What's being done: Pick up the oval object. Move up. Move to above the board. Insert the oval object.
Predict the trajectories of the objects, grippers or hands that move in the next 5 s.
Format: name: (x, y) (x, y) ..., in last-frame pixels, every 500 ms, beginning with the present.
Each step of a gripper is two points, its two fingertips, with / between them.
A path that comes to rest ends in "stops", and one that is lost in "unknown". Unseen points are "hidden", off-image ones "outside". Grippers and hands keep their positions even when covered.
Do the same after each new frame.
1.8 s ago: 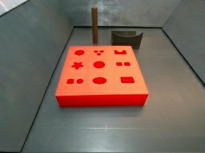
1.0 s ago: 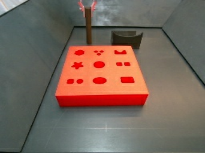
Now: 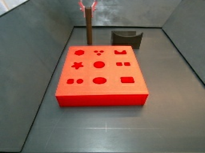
brown oval peg: (89, 26) (91, 21) (94, 12) (97, 3) (96, 4) (97, 5) (98, 6) (99, 9) (98, 12) (95, 22) (94, 23)
gripper: (94, 17)/(85, 18) (95, 12)/(86, 13) outside outside outside outside outside outside outside outside outside

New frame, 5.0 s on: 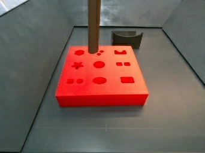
brown oval peg: (94, 23) (94, 22) (94, 21) (94, 25) (96, 31) (103, 40) (100, 49) (100, 54) (99, 59) (96, 69) (96, 73)
gripper: outside outside outside (103, 13)/(98, 8) (103, 21)/(102, 14) (113, 37)/(113, 29) (106, 45)/(107, 36) (106, 47)/(107, 38) (105, 53)/(106, 44) (100, 65)/(102, 56) (100, 69)/(101, 60)

